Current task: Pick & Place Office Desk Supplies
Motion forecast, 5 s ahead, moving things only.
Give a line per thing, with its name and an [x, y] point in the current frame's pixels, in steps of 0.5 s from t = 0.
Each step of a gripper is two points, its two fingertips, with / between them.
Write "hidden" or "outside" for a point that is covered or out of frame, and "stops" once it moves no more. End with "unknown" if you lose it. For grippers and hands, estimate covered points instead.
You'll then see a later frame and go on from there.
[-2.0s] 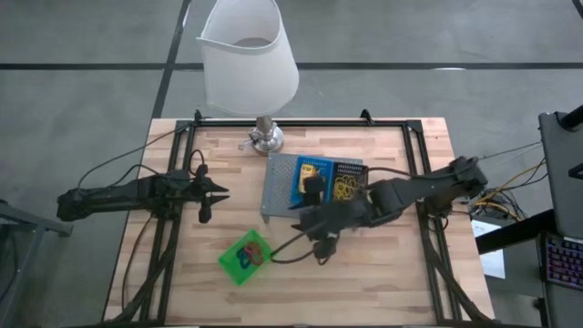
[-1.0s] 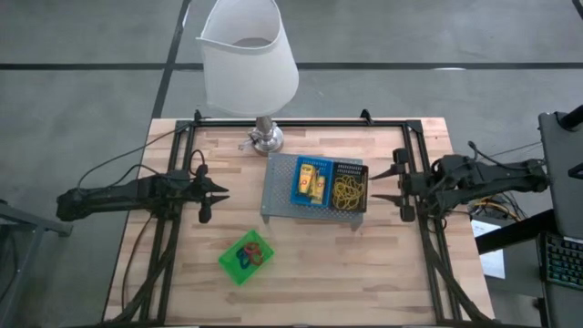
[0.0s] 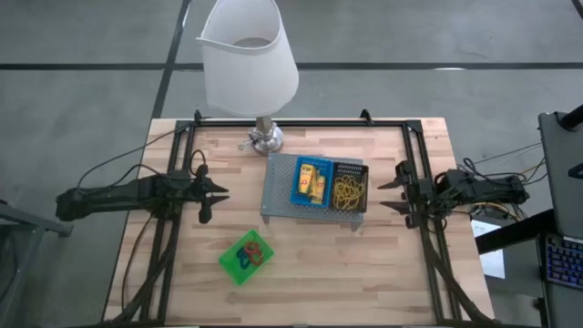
robot's left gripper: [229, 191]/[229, 197] [229, 191]/[229, 197] [229, 191]/[229, 197] [229, 191]/[229, 197] [229, 191]/[229, 197] [229, 191]/[229, 197] [229, 191]/[229, 197] [234, 183]/[234, 189] [250, 188]/[249, 194] [257, 188]/[256, 195] [249, 200]/[249, 206]
robot's right gripper: [379, 203]/[377, 189] [372, 212]/[369, 199] [371, 211]/[370, 198] [373, 218]/[370, 205] stops

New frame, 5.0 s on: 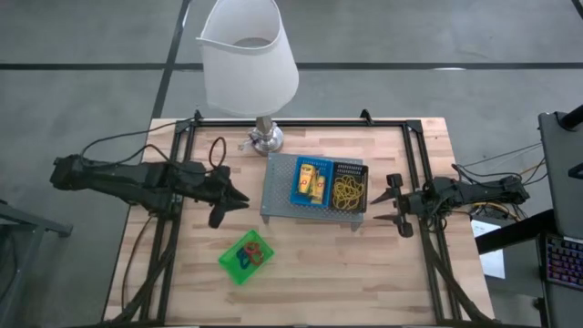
robot's left gripper: [249, 200]/[249, 206] [245, 219]/[244, 225] [244, 228]/[244, 234] [236, 226]/[239, 228] [230, 254]/[235, 252] [226, 276]/[232, 274] [222, 273]/[228, 270] [223, 272]/[229, 269] [225, 271]/[230, 267] [228, 269]/[228, 269] [227, 271]/[227, 271]

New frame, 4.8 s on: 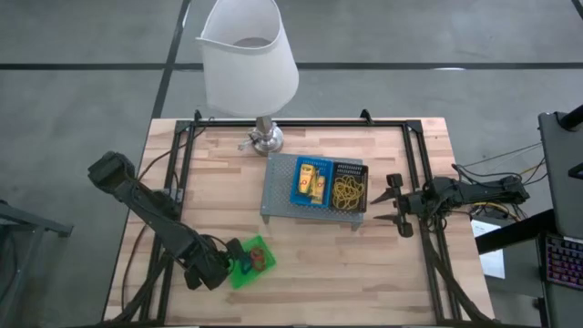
green basket with rings: [248, 261] [241, 257] [235, 249] [240, 229] [245, 209] [251, 190] [260, 179] [268, 171] [272, 172] [275, 173] [278, 173]
robot's left gripper: [228, 270]/[228, 269] [221, 264]/[222, 264] [214, 257]/[215, 257] [206, 241]/[207, 240] [226, 217]/[226, 216] [237, 207]/[237, 206] [252, 197]/[252, 195] [260, 192]/[261, 190] [266, 192]/[266, 190] [270, 195]/[271, 193] [272, 194]/[273, 192]

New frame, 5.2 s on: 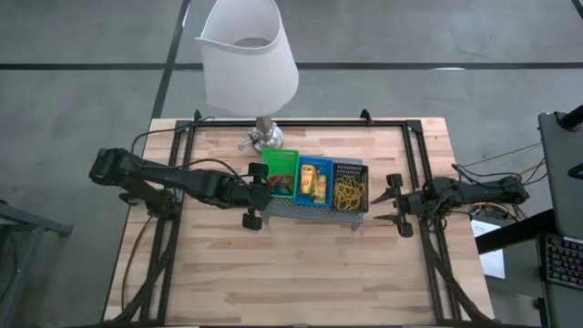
robot's left gripper: [273, 194]/[273, 192] [273, 195]/[274, 193] [269, 202]/[269, 200] [271, 202]/[271, 200] [271, 202]/[271, 200] [271, 202]/[271, 200] [271, 201]/[271, 199] [271, 201]/[271, 199] [271, 201]/[271, 199] [271, 203]/[271, 197] [272, 206]/[272, 194]

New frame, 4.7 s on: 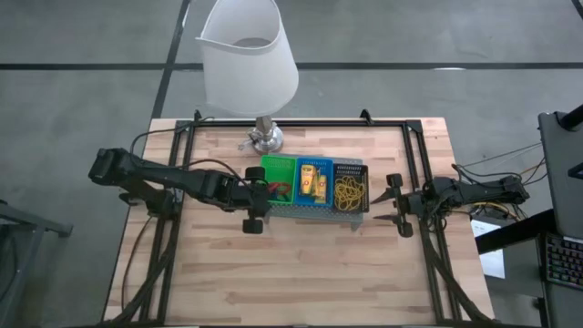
robot's left gripper: [271, 205]/[272, 196] [272, 207]/[273, 193] [277, 210]/[278, 192] [265, 198]/[274, 196] [256, 218]/[251, 229] [256, 214]/[253, 224] [265, 214]/[262, 228] [245, 213]/[241, 227] [223, 224]/[222, 225] [222, 221]/[222, 221] [226, 218]/[225, 219]

